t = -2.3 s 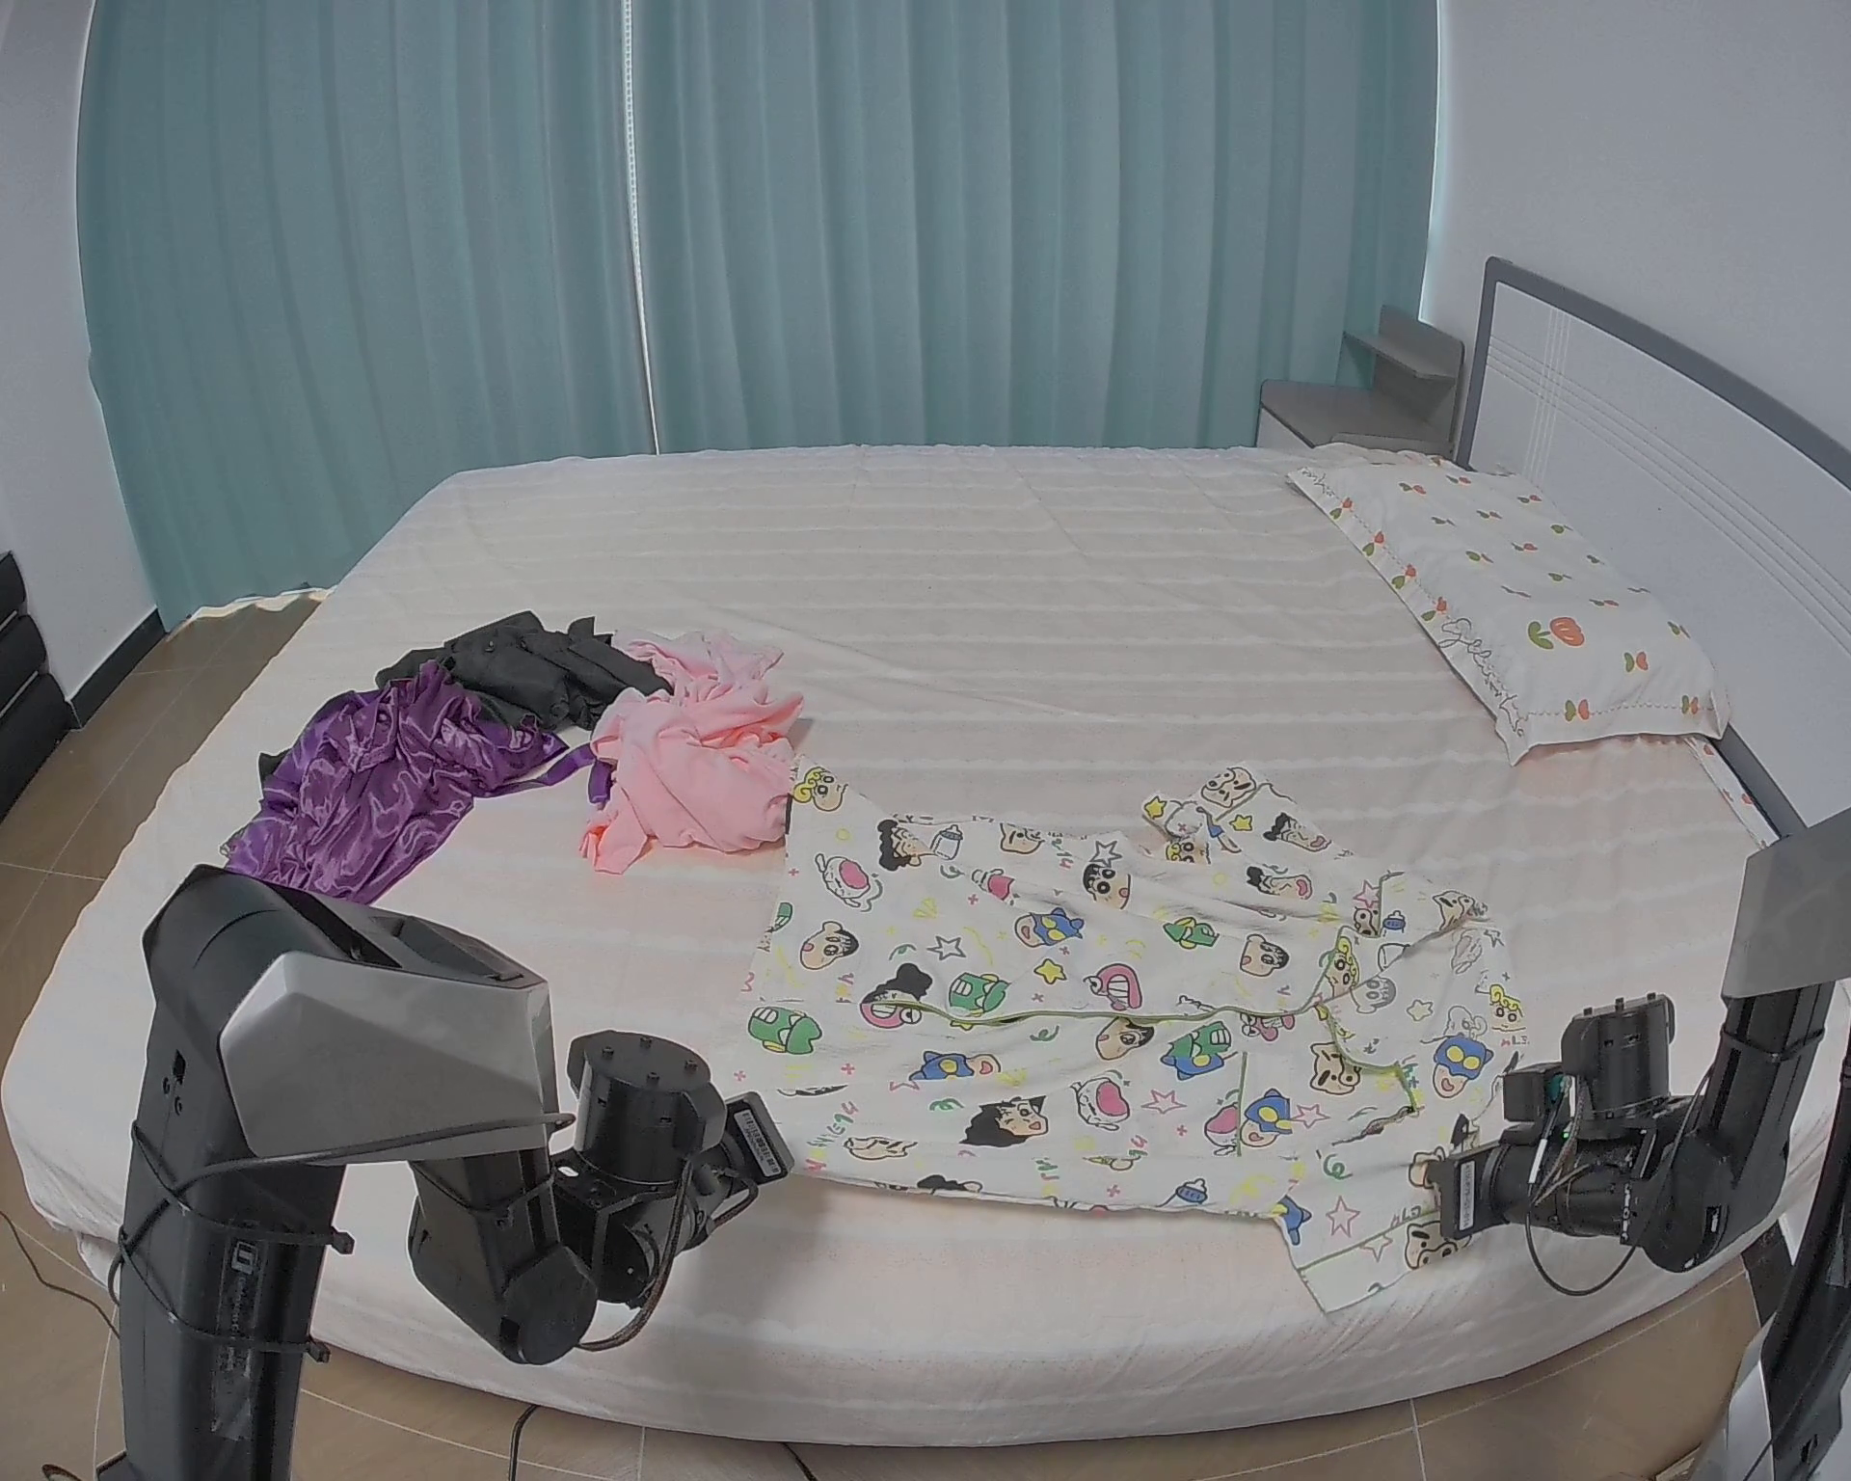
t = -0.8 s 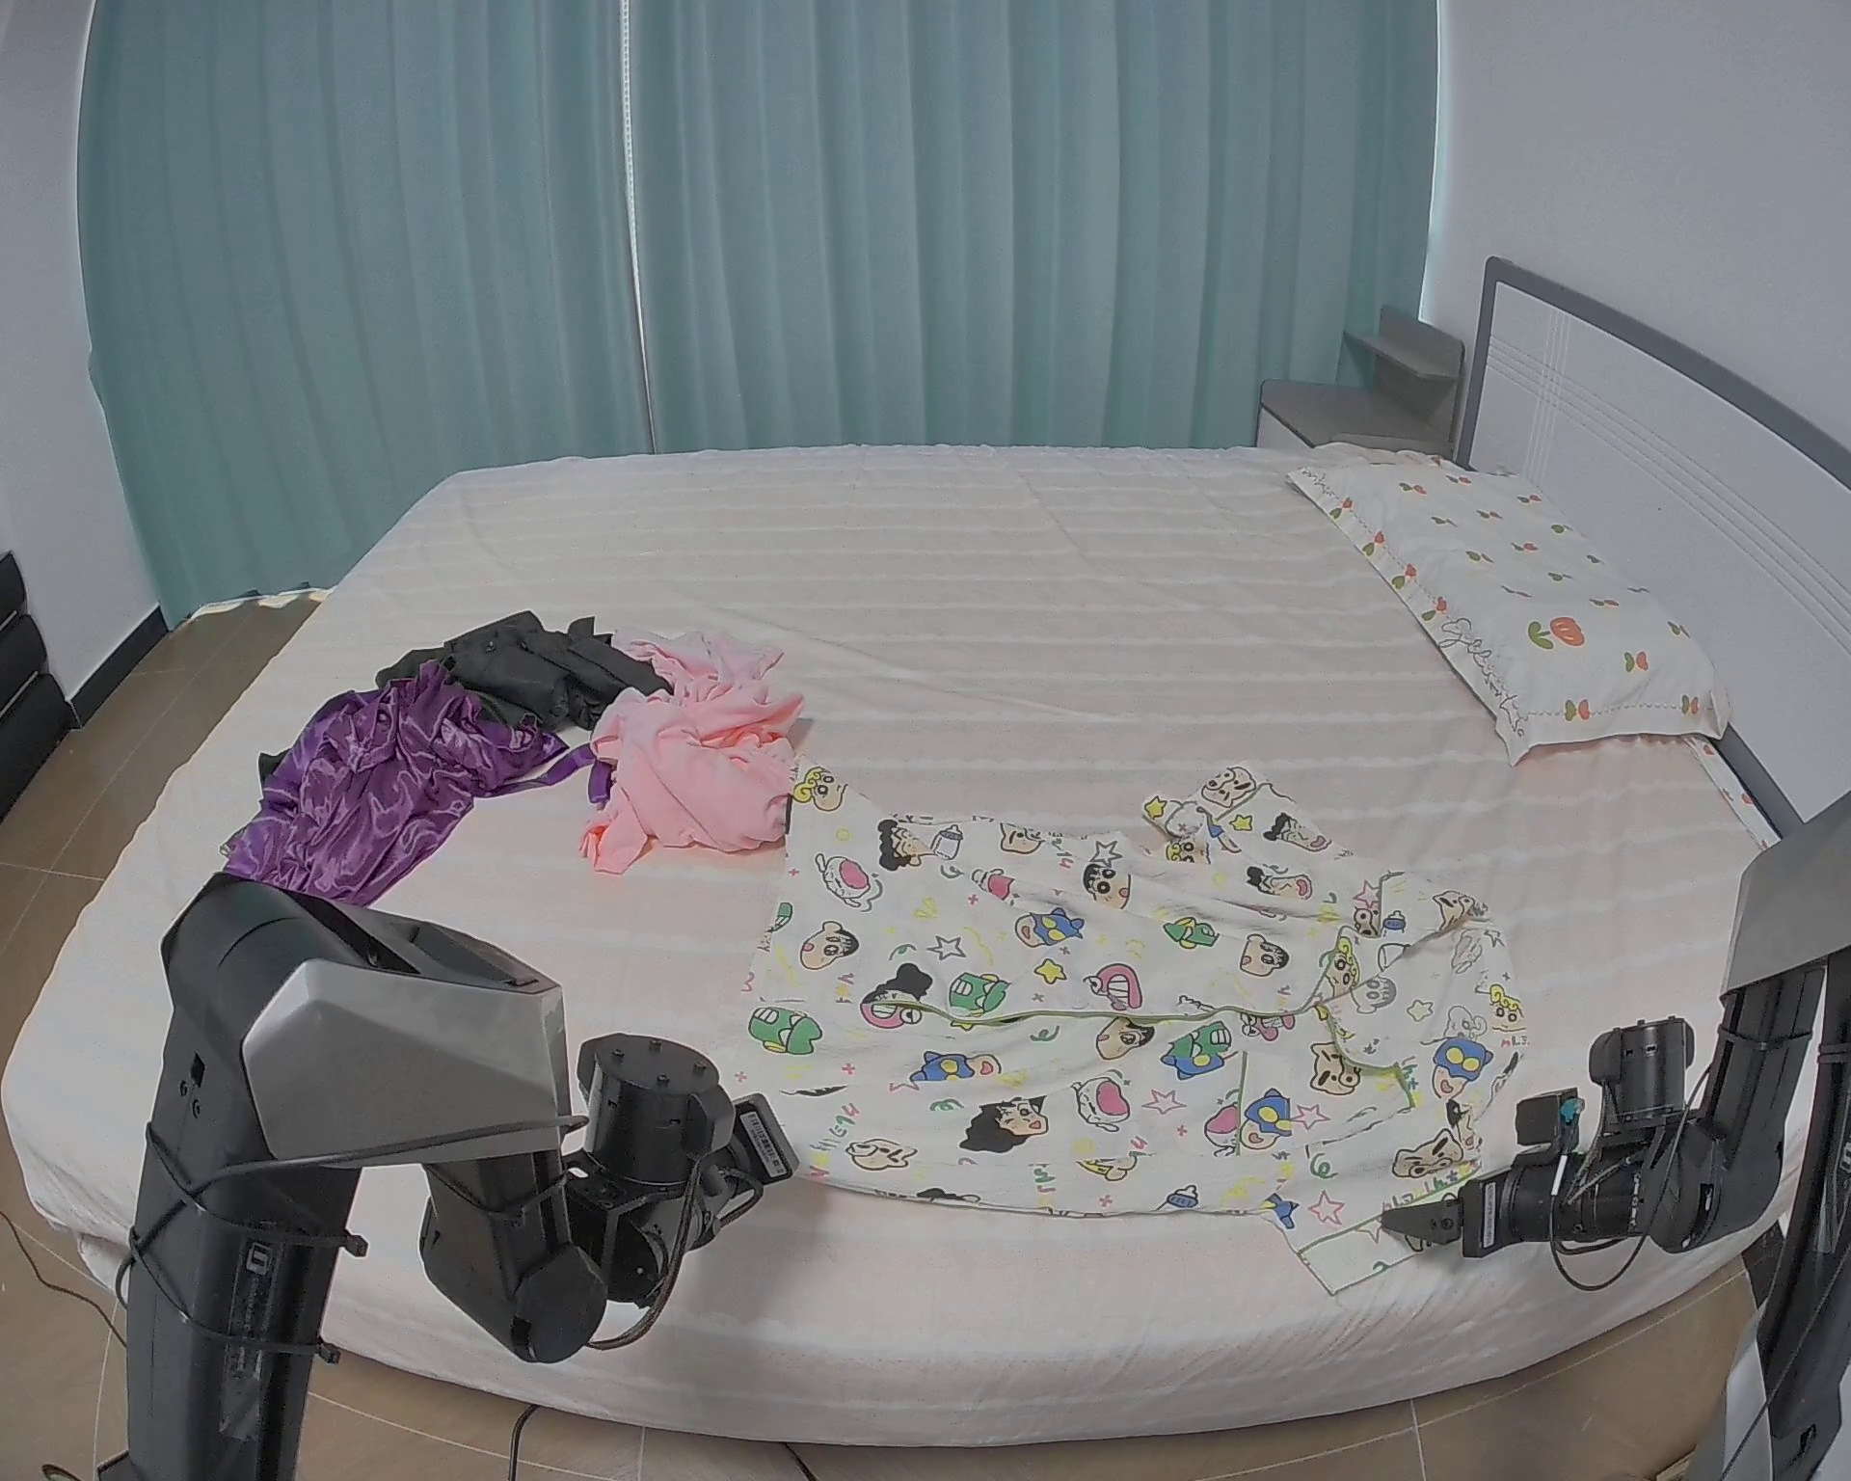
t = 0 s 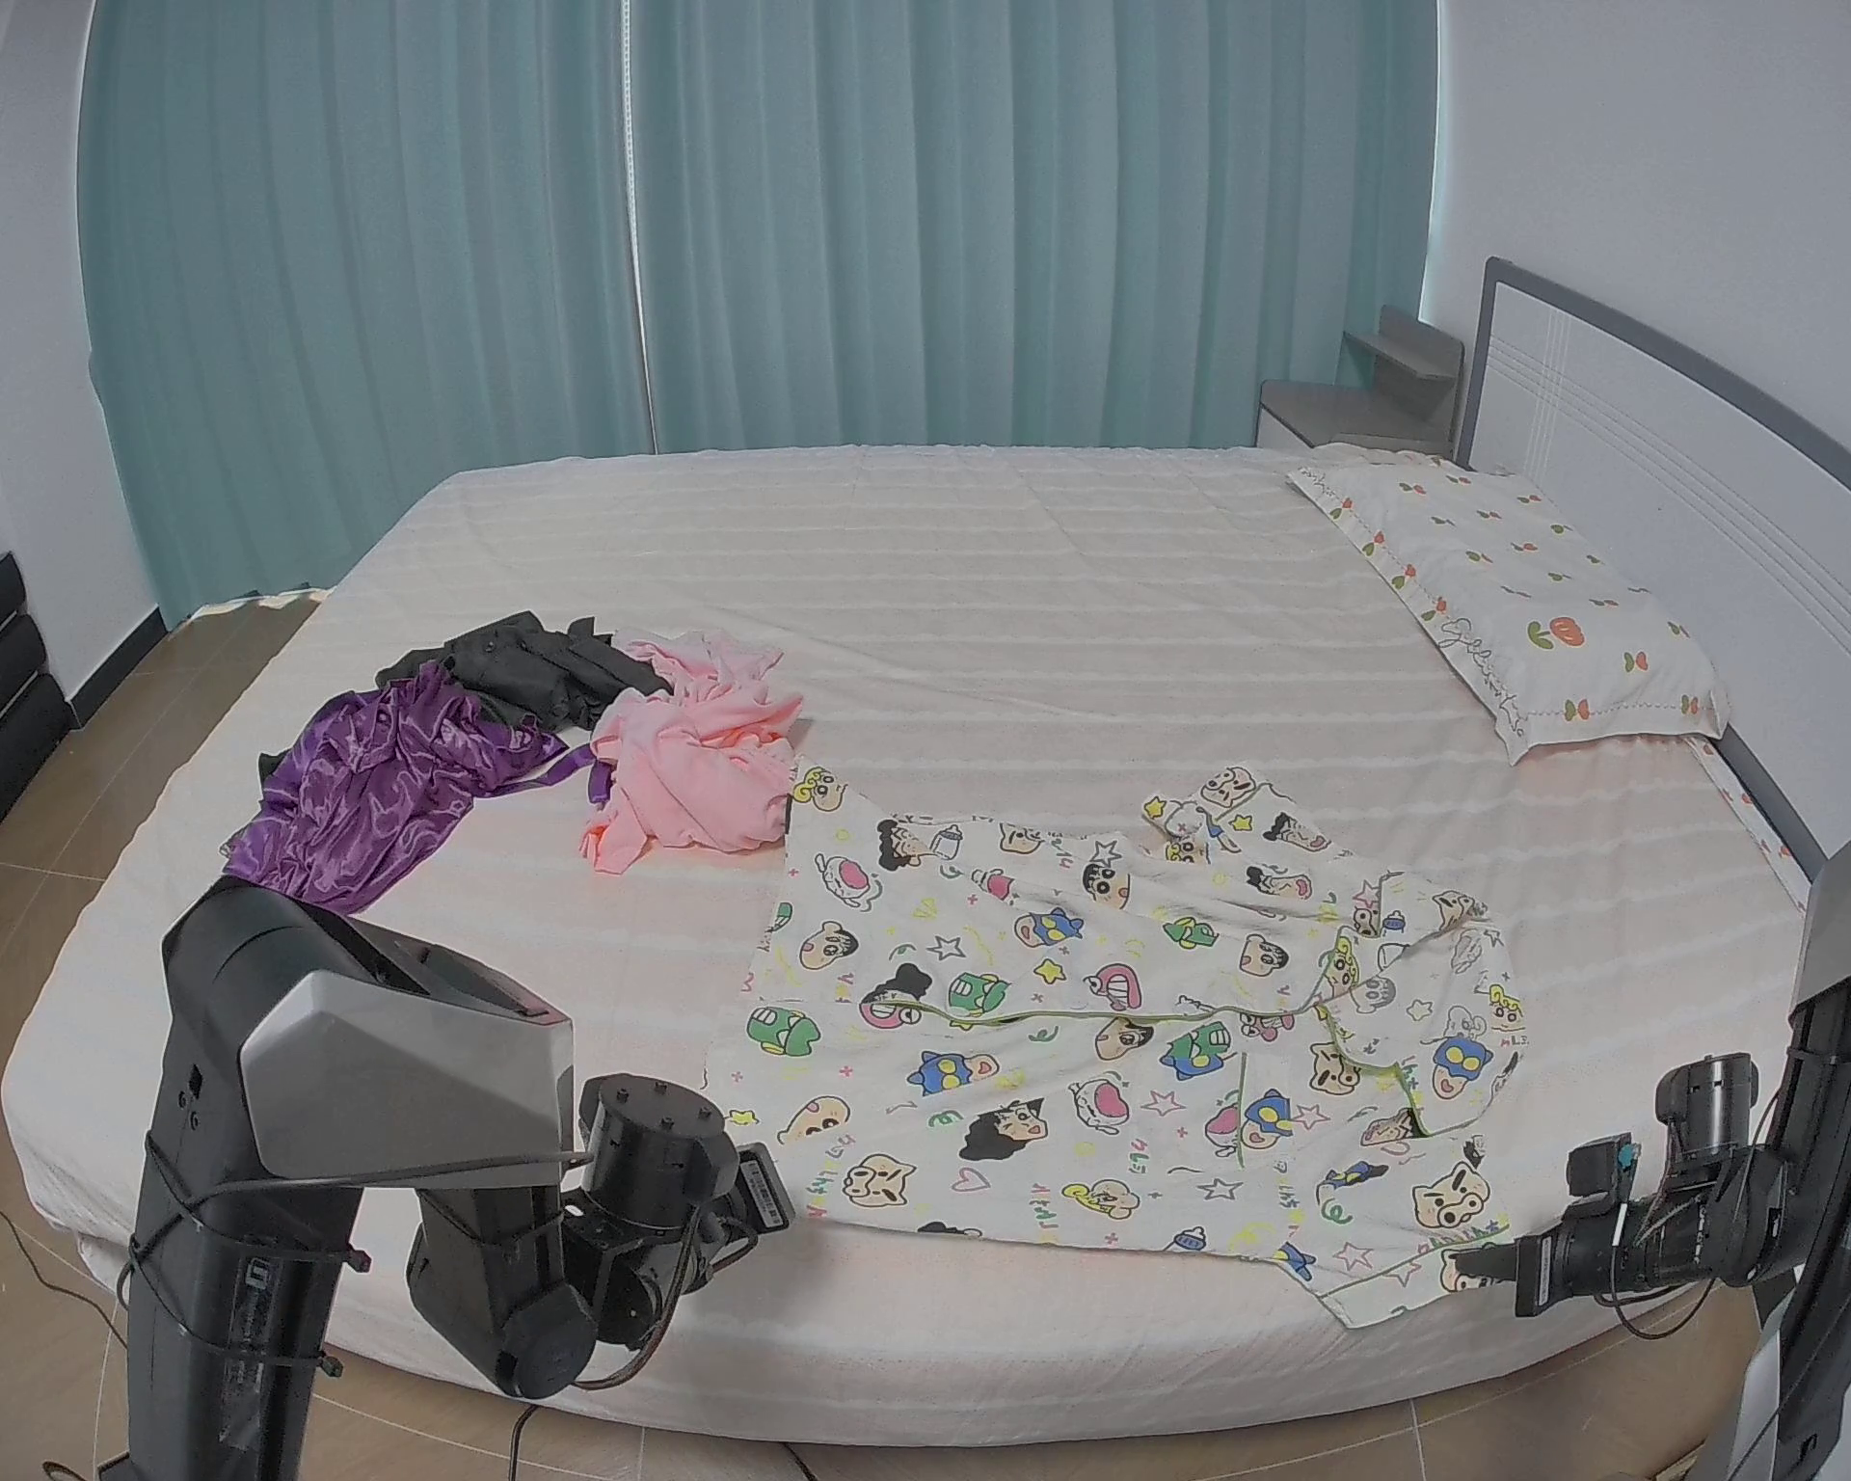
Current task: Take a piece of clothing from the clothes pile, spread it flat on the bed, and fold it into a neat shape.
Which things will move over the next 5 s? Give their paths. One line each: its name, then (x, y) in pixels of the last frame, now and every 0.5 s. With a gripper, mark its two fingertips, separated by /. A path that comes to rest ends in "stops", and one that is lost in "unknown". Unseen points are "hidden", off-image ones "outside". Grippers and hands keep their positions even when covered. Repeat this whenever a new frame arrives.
white cartoon-print pajama shirt: (1128, 1038) (1119, 1059) (1111, 1076) (1108, 1079) (1108, 1079) (1108, 1079) (1089, 1113) (1070, 1148) (1052, 1187) (1037, 1226) (1018, 1248)
robot's left gripper: (732, 1160)/(738, 1159) (724, 1213)/(730, 1213) (740, 1272)/(747, 1272) (681, 1278)/(805, 1280) (623, 1236)/(768, 1228) (667, 1175)/(795, 1134) (668, 1154)/(788, 1101) (681, 1167)/(803, 1116) stops
robot's right gripper: (1464, 1260)/(1467, 1259) (1480, 1311)/(1484, 1309) (1493, 1342)/(1496, 1339) (1456, 1378)/(1534, 1330) (1482, 1329)/(1564, 1283) (1501, 1232)/(1579, 1211) (1508, 1133)/(1581, 1131) (1507, 1131)/(1580, 1129) (1502, 1135)/(1575, 1131) (1494, 1011)/(1559, 1044) (1402, 947)/(1480, 988)

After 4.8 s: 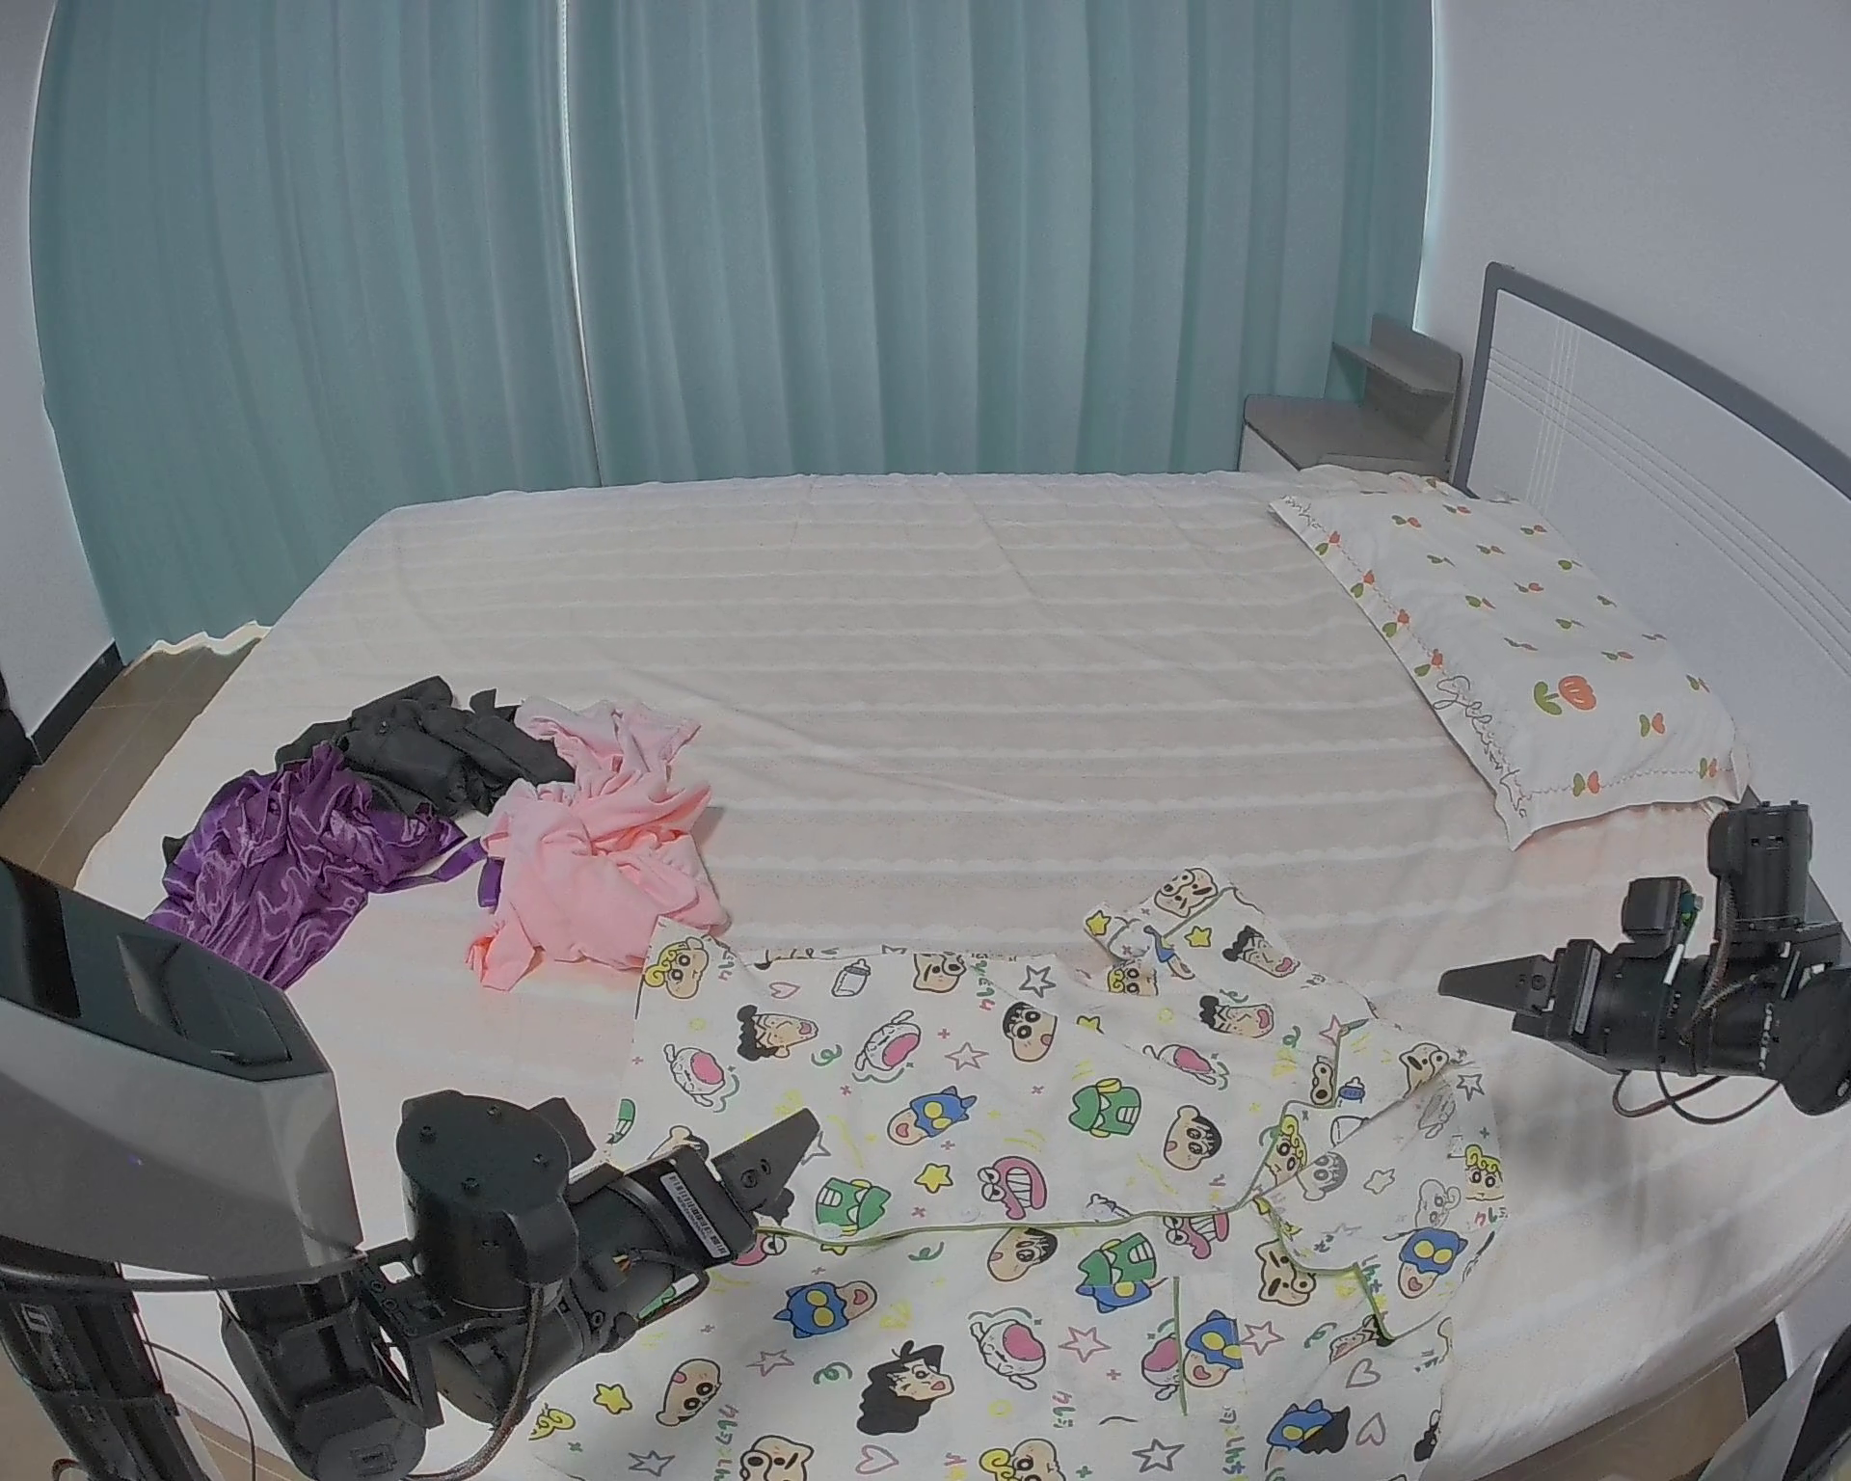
white cartoon-print pajama shirt: (1030, 1244) (1001, 1255) (1001, 1255) (1001, 1255) (1002, 1254) (1005, 1251) (1012, 1241) (1015, 1238) (1012, 1241) (1007, 1190) (1006, 1093)
robot's left gripper: (683, 1173)/(805, 1122) (686, 1173)/(808, 1122) (684, 1168)/(805, 1115) (685, 1167)/(807, 1115) (682, 1172)/(804, 1120) (683, 1173)/(804, 1122) (678, 1173)/(800, 1121) (670, 1164)/(791, 1109) (667, 1166)/(789, 1111) (647, 1176)/(768, 1123) (597, 1228)/(722, 1191)
robot's right gripper: (1437, 978)/(1510, 1016) (1327, 879)/(1411, 927) (1217, 876)/(1308, 918) (1190, 902)/(1282, 941) (1196, 932)/(1212, 939) (1252, 880)/(1256, 883) (1298, 844)/(1301, 846) (1299, 828)/(1303, 831) (1284, 795)/(1357, 859) (1332, 878)/(1413, 943) (1399, 1026)/(1480, 1080)

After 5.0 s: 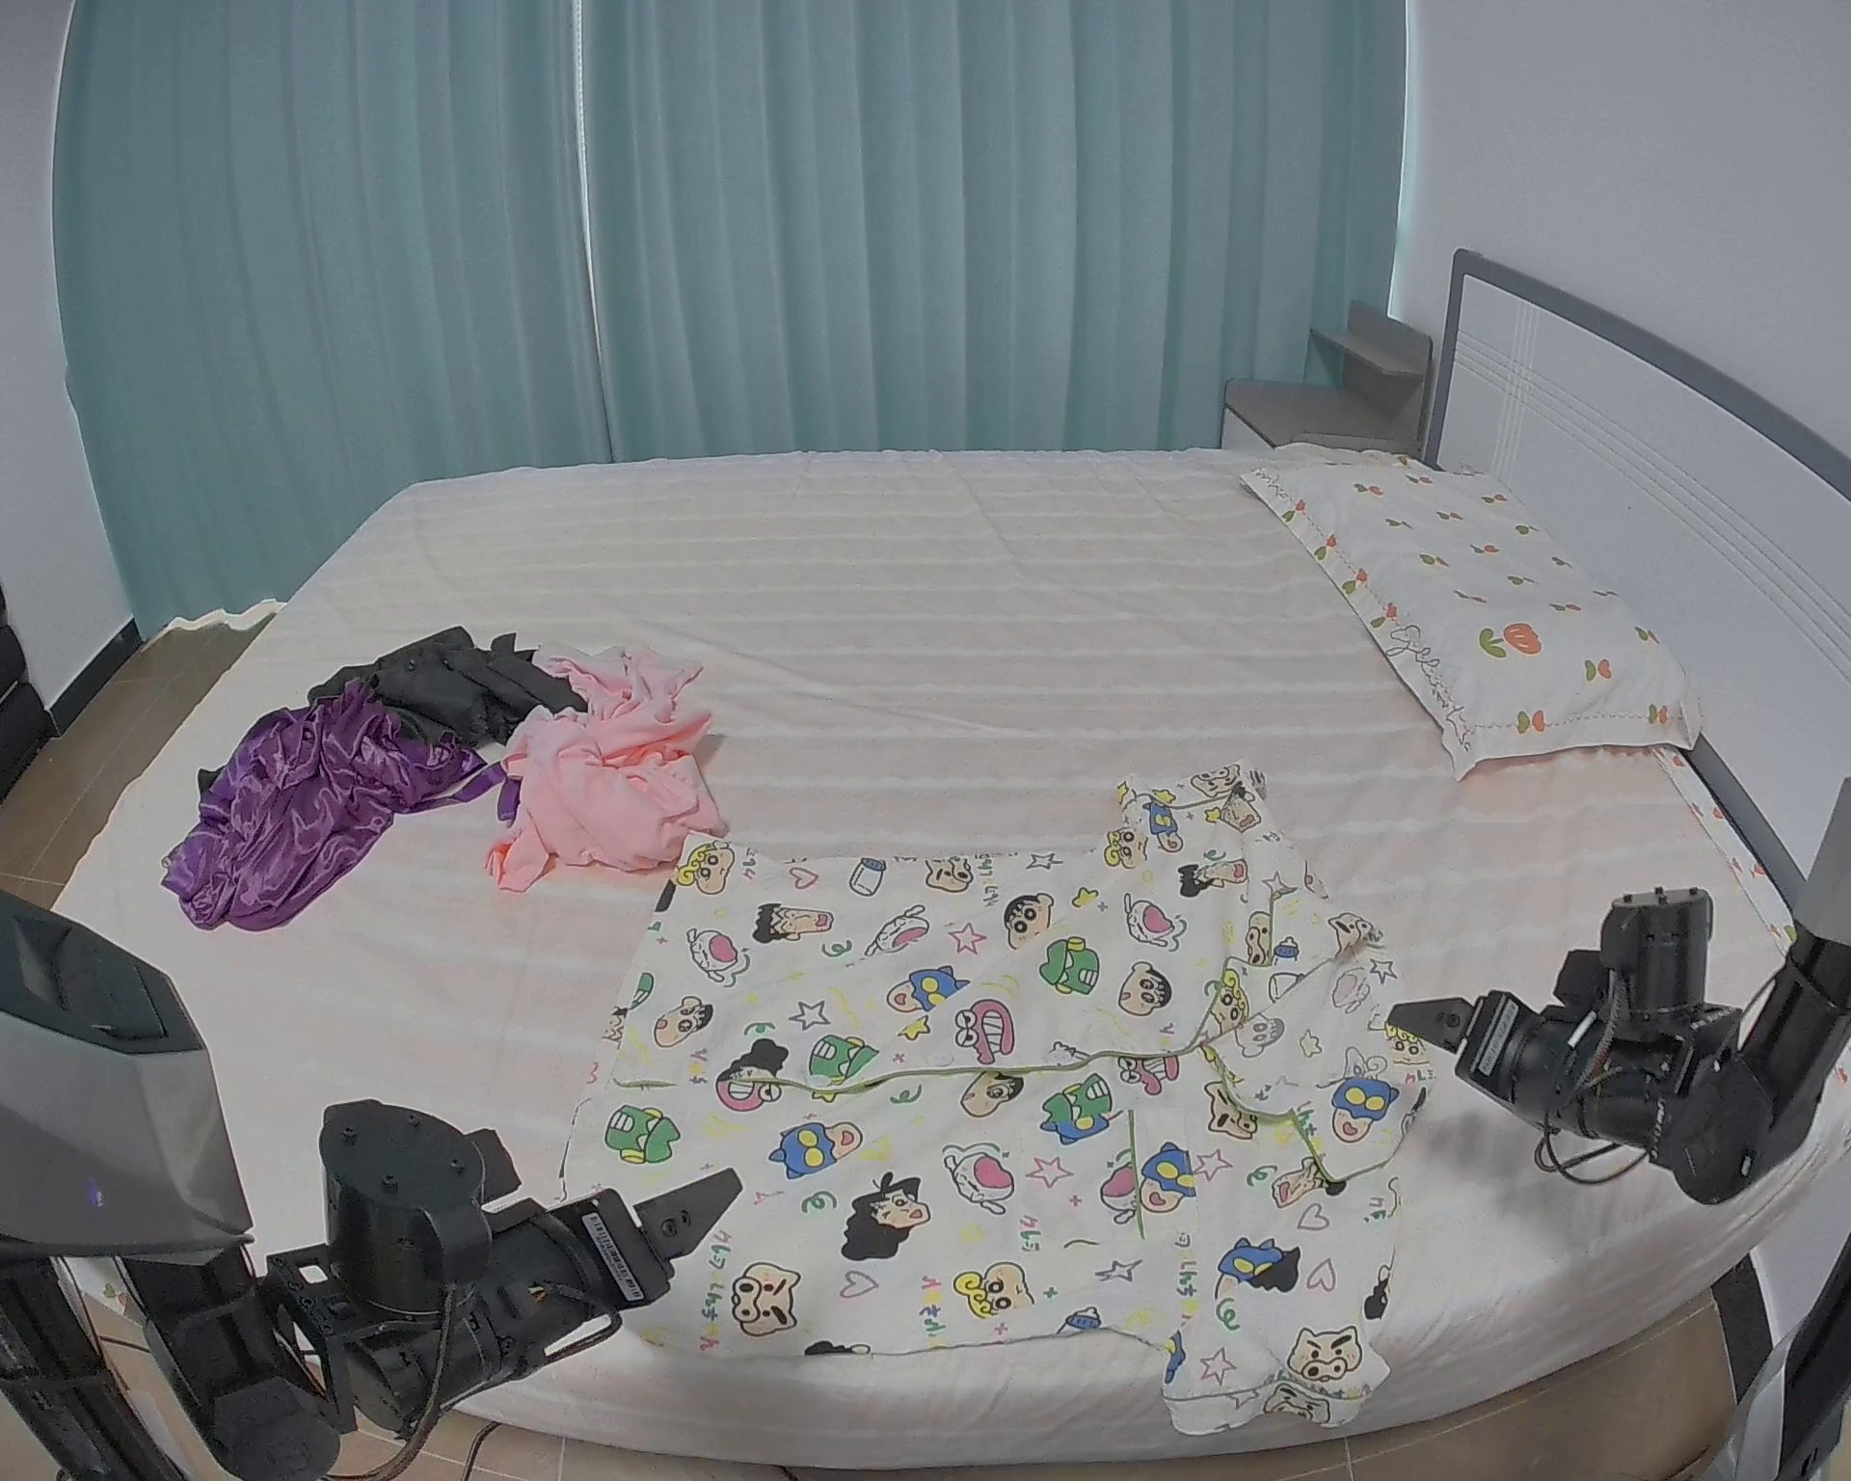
white cartoon-print pajama shirt: (1006, 1093) (1004, 1018) (1004, 1015) (1007, 1011) (1009, 1008) (1012, 1004) (1012, 1004) (1012, 1004) (1012, 1007) (1012, 1018) (1015, 1038)
robot's left gripper: (597, 1228)/(722, 1191) (554, 1270)/(681, 1245) (584, 1245)/(693, 1186) (585, 1208)/(661, 1157) (605, 1104)/(608, 1101) (595, 1086)/(599, 1082) (598, 1087)/(602, 1083) (597, 1087)/(601, 1084) (591, 1096)/(595, 1093) (596, 1151)/(601, 1149) (598, 1202)/(603, 1200)
robot's right gripper: (1399, 1026)/(1480, 1080) (1399, 1149)/(1484, 1179) (1380, 1164)/(1468, 1181) (1333, 1234)/(1427, 1225) (1313, 1306)/(1411, 1260) (1281, 1338)/(1378, 1284) (1264, 1331)/(1358, 1278) (1307, 1296)/(1313, 1293) (1330, 1305)/(1334, 1302) (1361, 1330)/(1365, 1327) (1377, 1367)/(1381, 1364)

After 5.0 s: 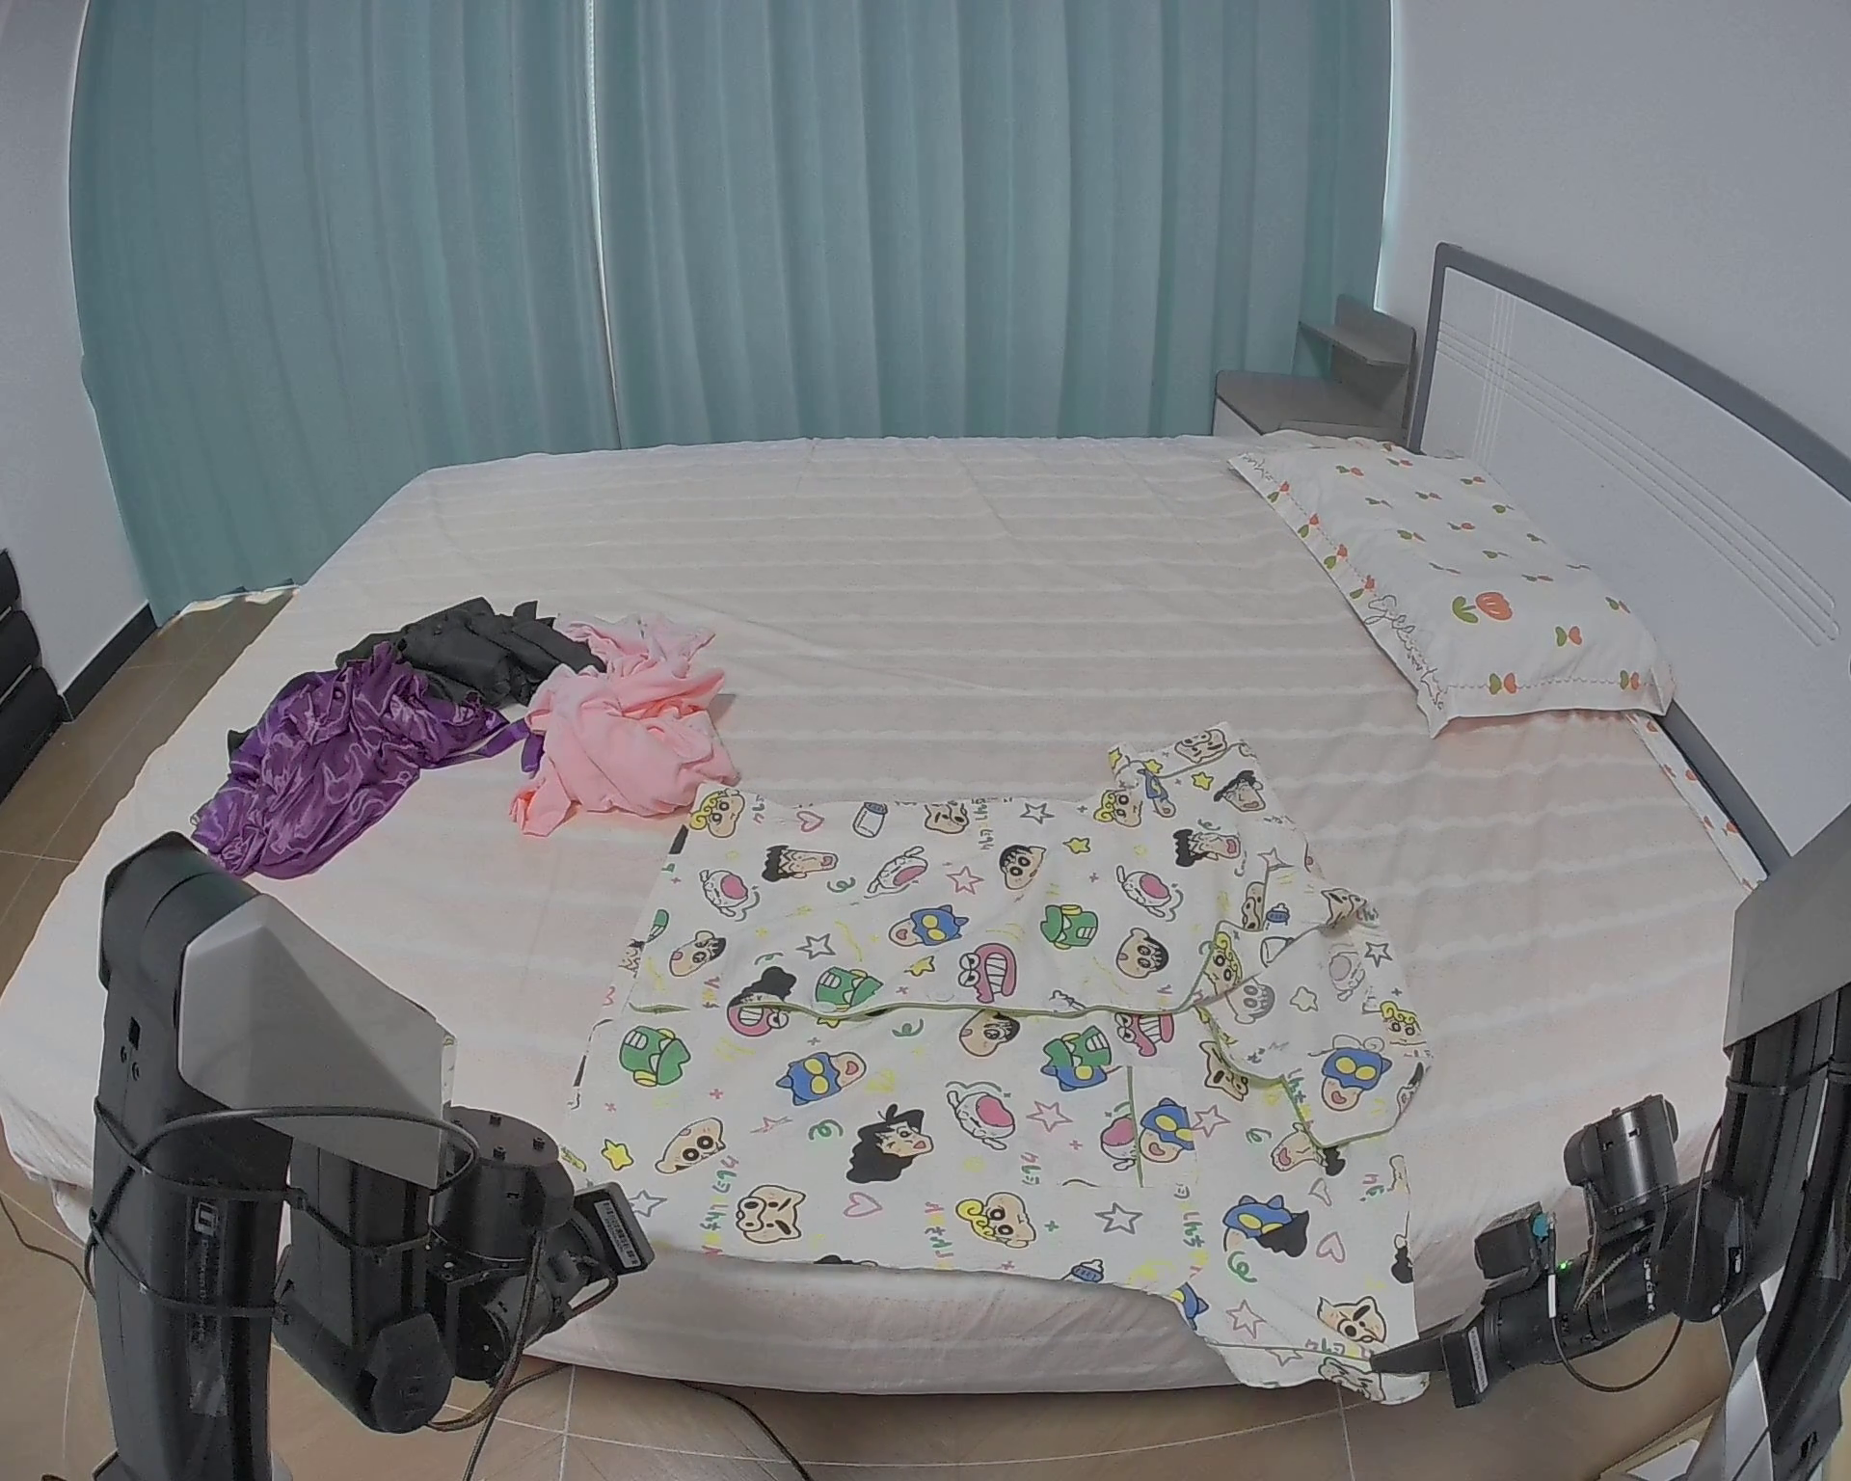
white cartoon-print pajama shirt: (1015, 1038) (1018, 1053) (1019, 1054) (1023, 1045) (1032, 1029) (1032, 997) (1030, 981) stops
robot's left gripper: (598, 1202)/(603, 1200) (594, 1227)/(599, 1226) (593, 1189)/(598, 1188) (603, 1181)/(609, 1180) (656, 1104)/(661, 1102) (624, 1049)/(629, 1047) (642, 1006)/(646, 1003) (656, 987)/(660, 984) (671, 963)/(675, 960) (636, 997)/(714, 915) (600, 968)/(676, 871)
robot's right gripper: (1377, 1367)/(1381, 1364) (1390, 1396)/(1394, 1393) (1391, 1346)/(1395, 1343) (1408, 1258)/(1411, 1256) (1410, 1147)/(1413, 1146) (1400, 1077)/(1403, 1077) (1377, 1018)/(1380, 1018) (1392, 963)/(1395, 964) (1380, 990)/(1383, 991) (1353, 984)/(1407, 1009) (1407, 932)/(1465, 988)

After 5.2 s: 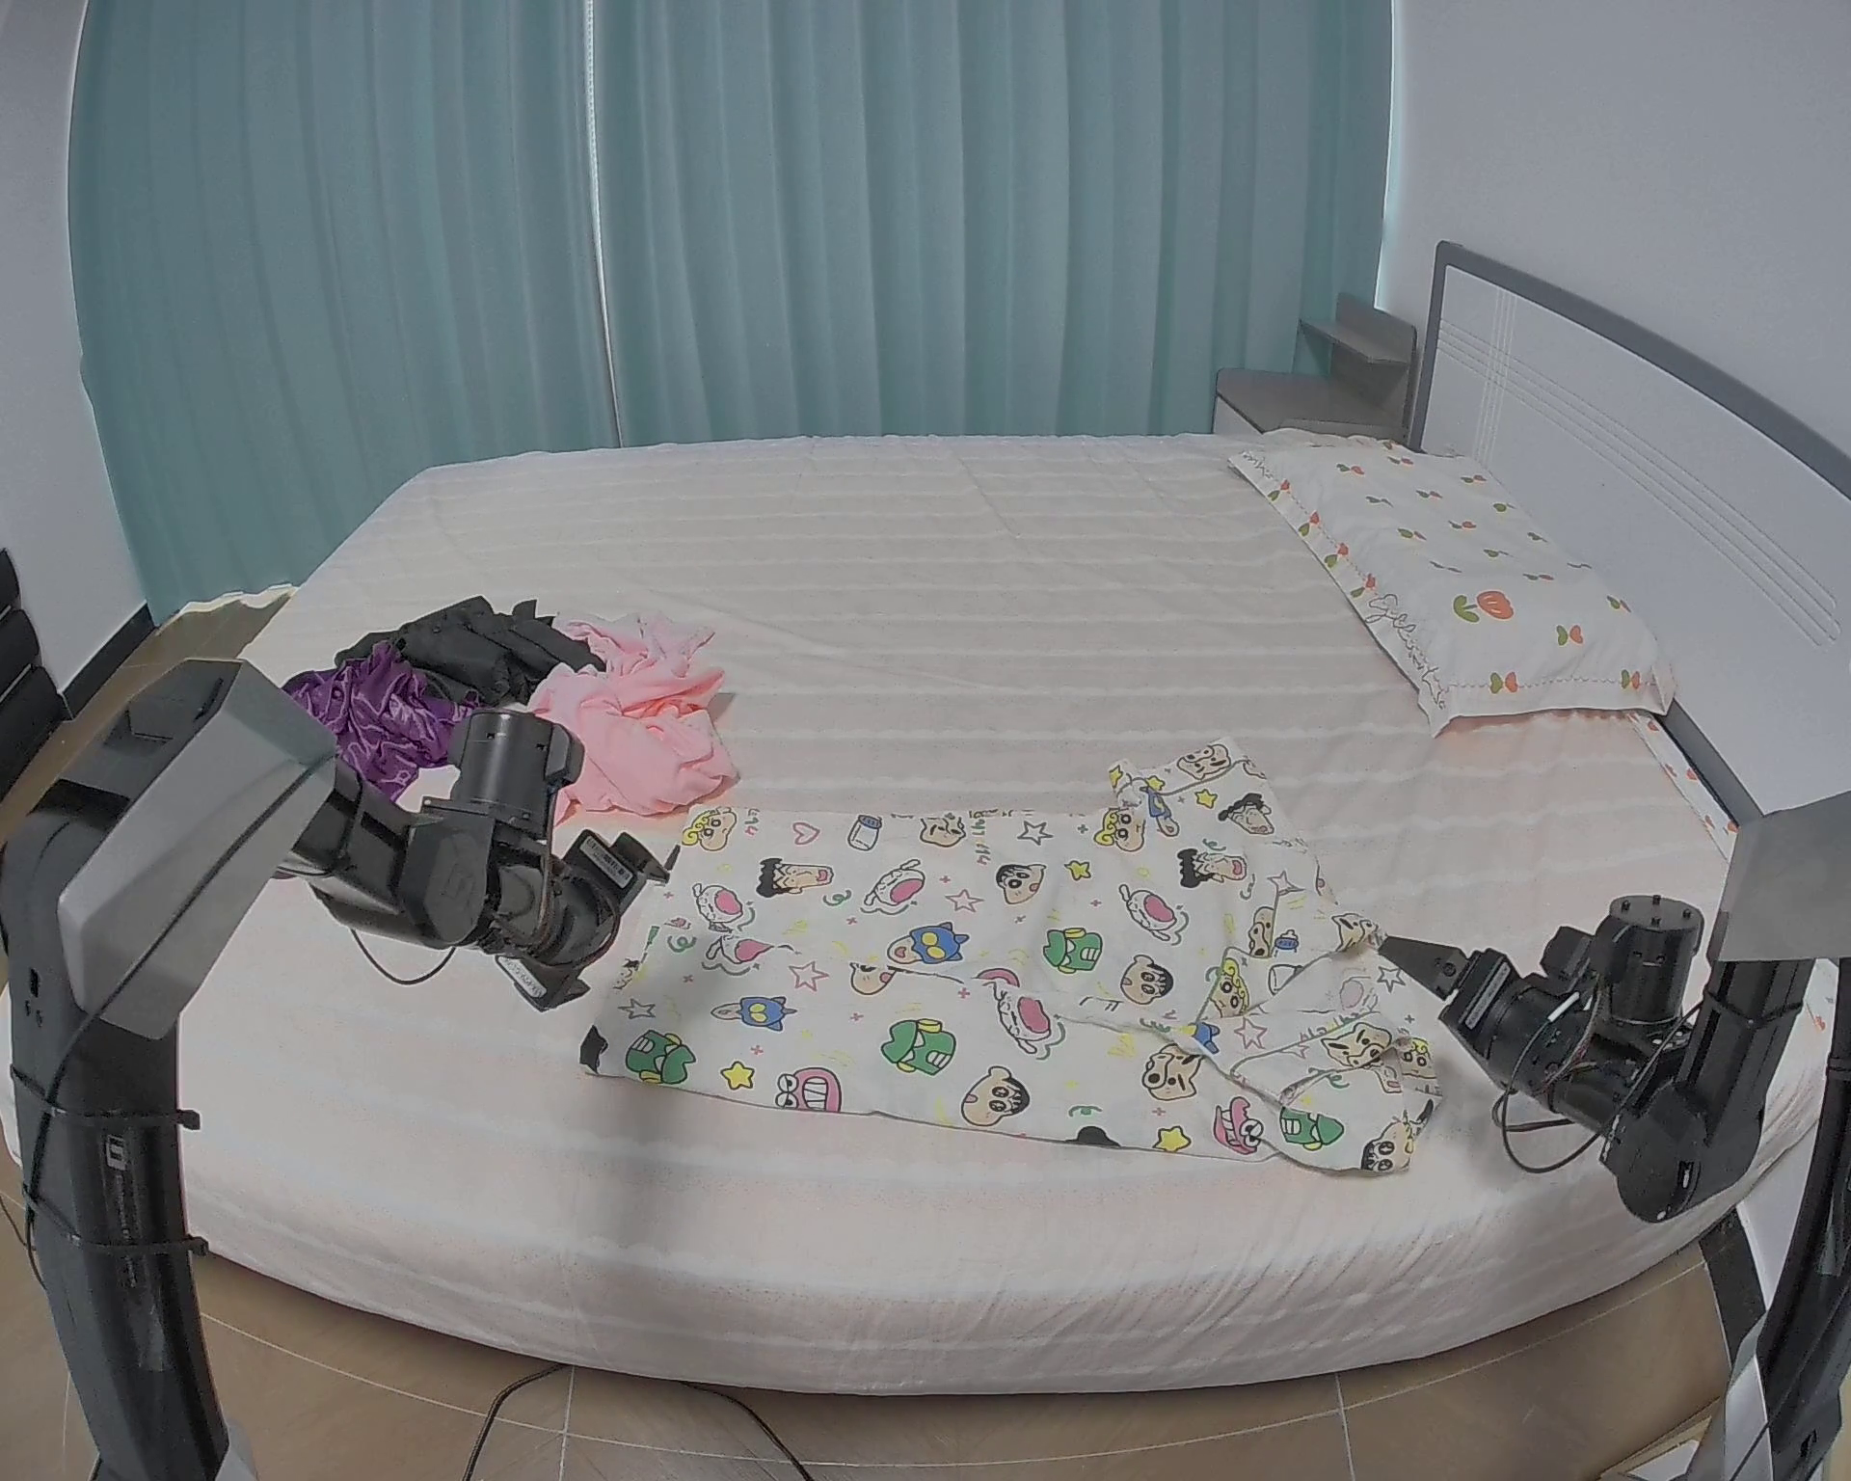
white cartoon-print pajama shirt: (1030, 972) (1030, 972) (1030, 972) (1030, 972) (1030, 972) (1030, 974) (1030, 975) (1030, 977) (1030, 978) (1030, 981) (1028, 1027)
robot's left gripper: (586, 989)/(660, 886) (579, 1025)/(637, 906) (578, 1061)/(635, 940) (577, 1063)/(635, 944) (577, 1063)/(634, 944) (577, 1064)/(635, 945) (578, 1064)/(636, 945) (578, 1066)/(636, 947) (579, 1067)/(637, 949) (604, 1076)/(665, 956) (612, 1077)/(675, 957)
robot's right gripper: (1376, 952)/(1434, 1020) (1300, 1004)/(1363, 1078) (1265, 1033)/(1332, 1103) (1268, 1037)/(1311, 1082) (1303, 1062)/(1306, 1064) (1310, 1060)/(1313, 1062) (1298, 1071)/(1301, 1074) (1273, 1100)/(1276, 1102) (1225, 1105)/(1317, 1164) (1311, 1024)/(1385, 1098) (1333, 1012)/(1403, 1089)

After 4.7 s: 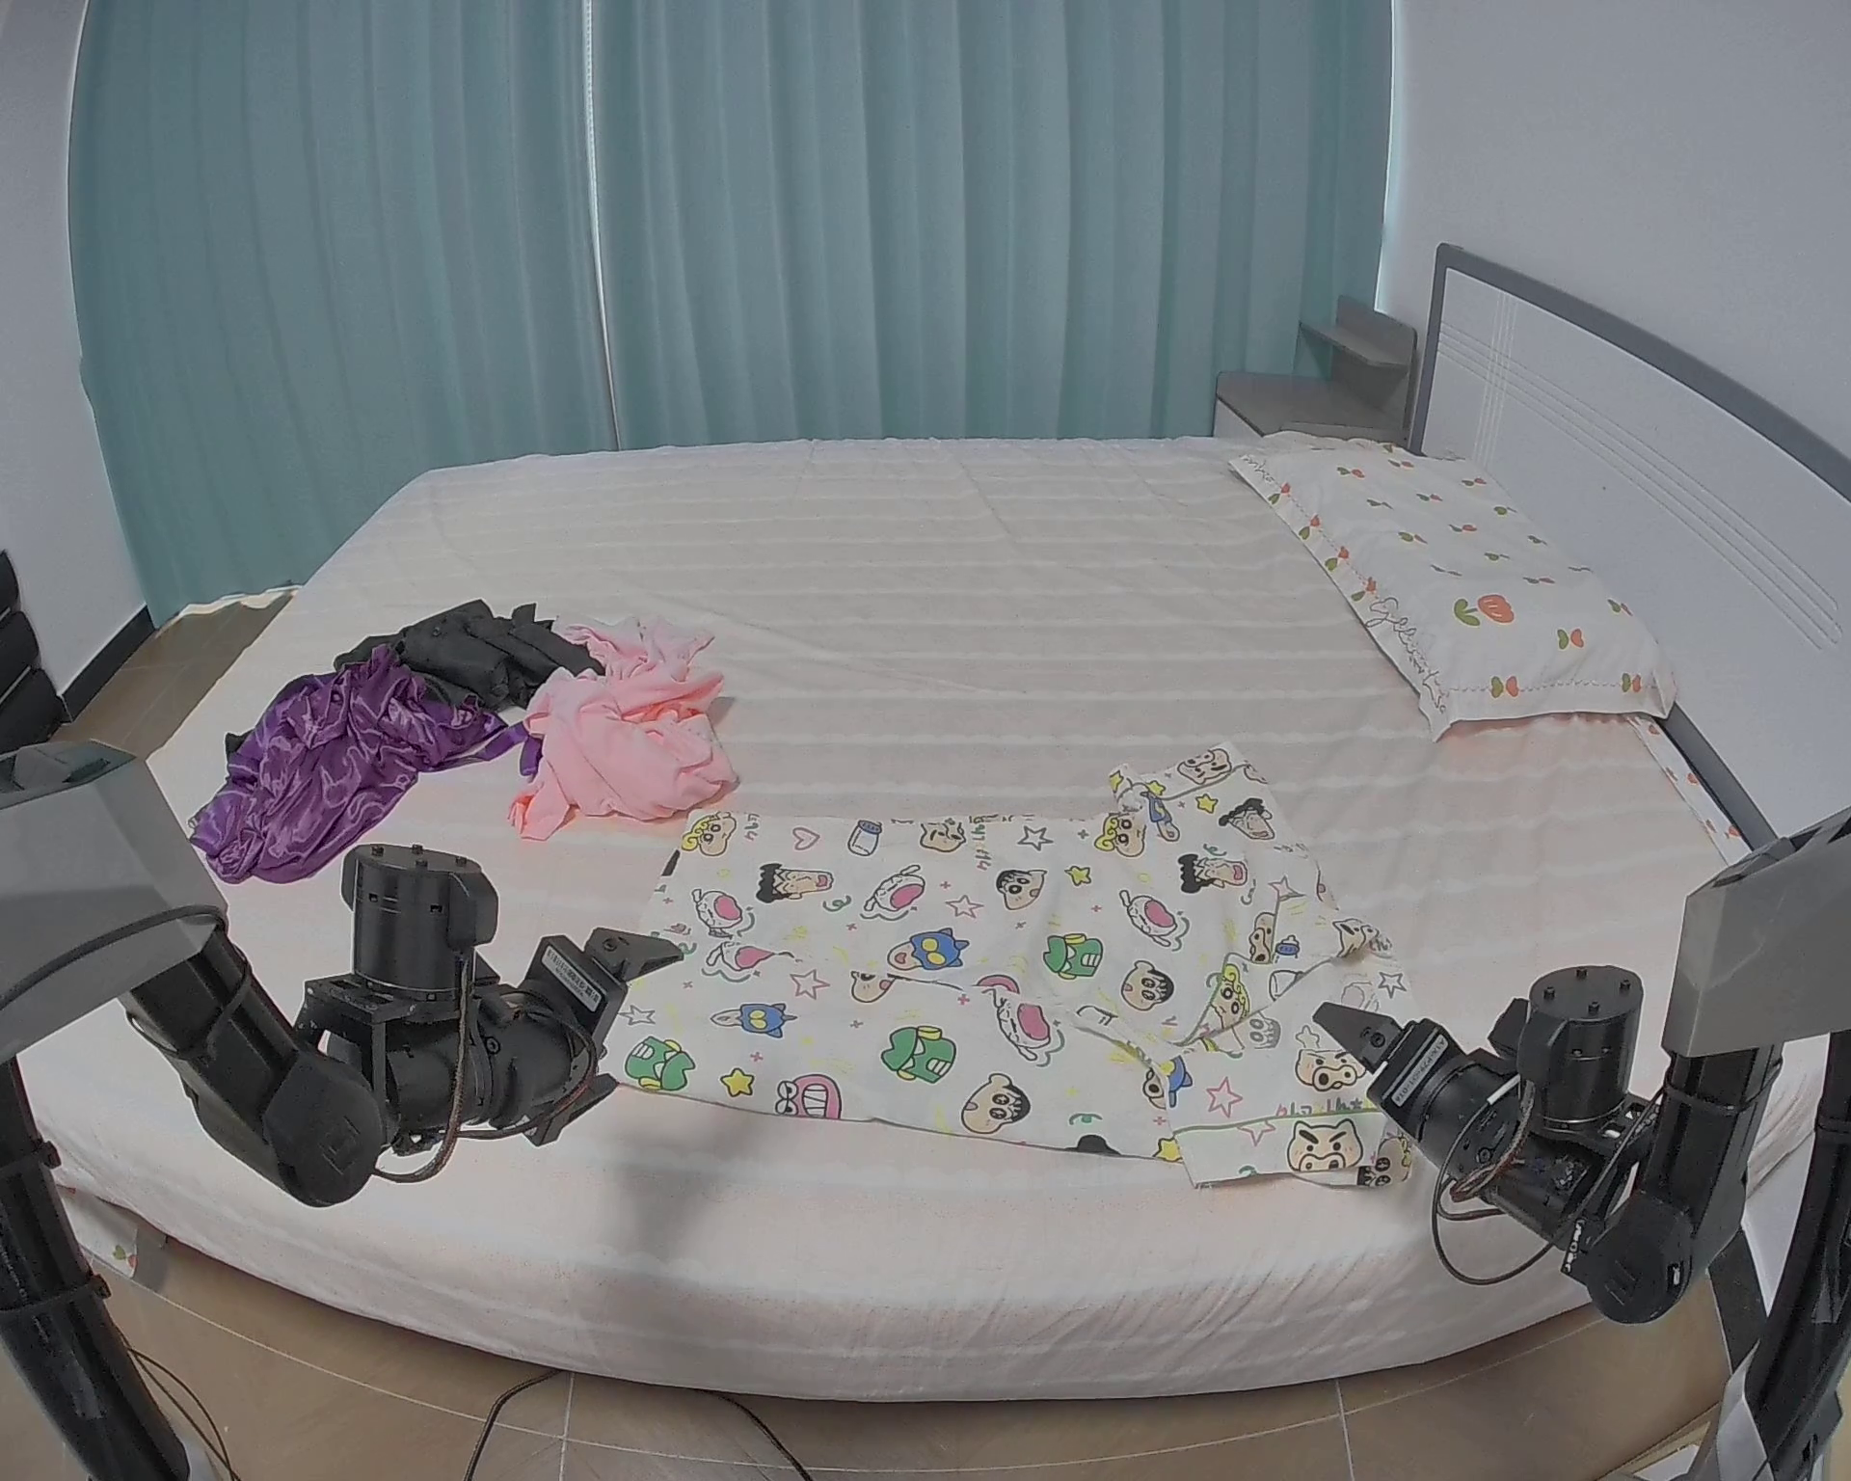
white cartoon-print pajama shirt: (1030, 984) (1027, 1056) (1027, 1073) stops
robot's left gripper: (612, 1078)/(674, 957) (615, 1078)/(678, 958) (590, 1061)/(693, 1000) (599, 1067)/(706, 1059) (593, 1096)/(698, 1090) (585, 1111)/(690, 1106) (576, 1127)/(679, 1127) (599, 1142)/(604, 1142) (573, 1164)/(577, 1164) (563, 1198)/(567, 1198) (559, 1198)/(563, 1198)
robot's right gripper: (1325, 1013)/(1397, 1088) (1334, 1012)/(1404, 1089) (1332, 1023)/(1403, 1098) (1325, 1054)/(1398, 1125) (1324, 1062)/(1398, 1132) (1322, 1064)/(1397, 1134) (1320, 1069)/(1395, 1138) stops

